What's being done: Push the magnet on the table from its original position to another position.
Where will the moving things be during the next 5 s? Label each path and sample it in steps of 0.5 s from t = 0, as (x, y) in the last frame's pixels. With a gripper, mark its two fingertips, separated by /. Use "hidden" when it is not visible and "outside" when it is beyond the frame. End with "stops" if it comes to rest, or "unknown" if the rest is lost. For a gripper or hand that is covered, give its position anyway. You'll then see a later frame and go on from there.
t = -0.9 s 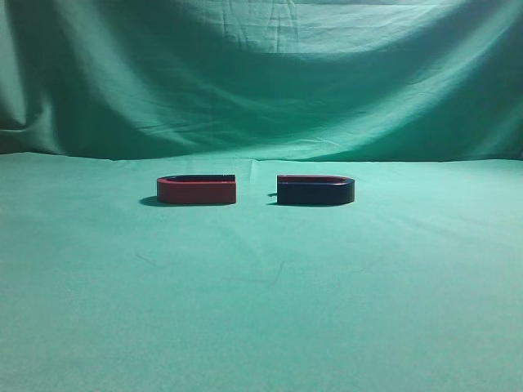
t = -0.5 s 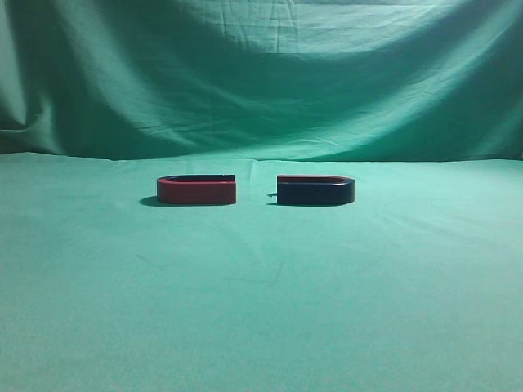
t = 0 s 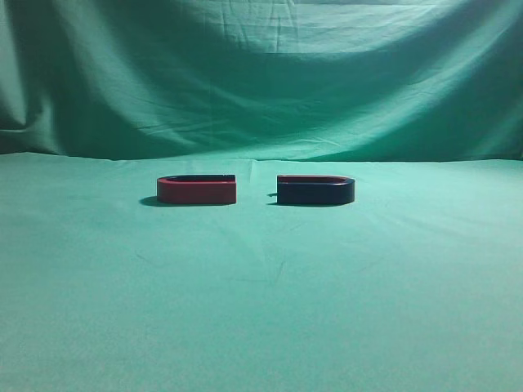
dark blue and red horseshoe magnet: (315, 189) (315, 189) (315, 189) (315, 189) (315, 189) (315, 189) (311, 189) (286, 189) (276, 189) stops
robot's right gripper: outside outside outside outside (511, 57)/(511, 57) (404, 148)/(404, 148) (364, 183)/(364, 183) (333, 180)/(333, 180) (314, 171)/(314, 171) (331, 44)/(331, 44) outside

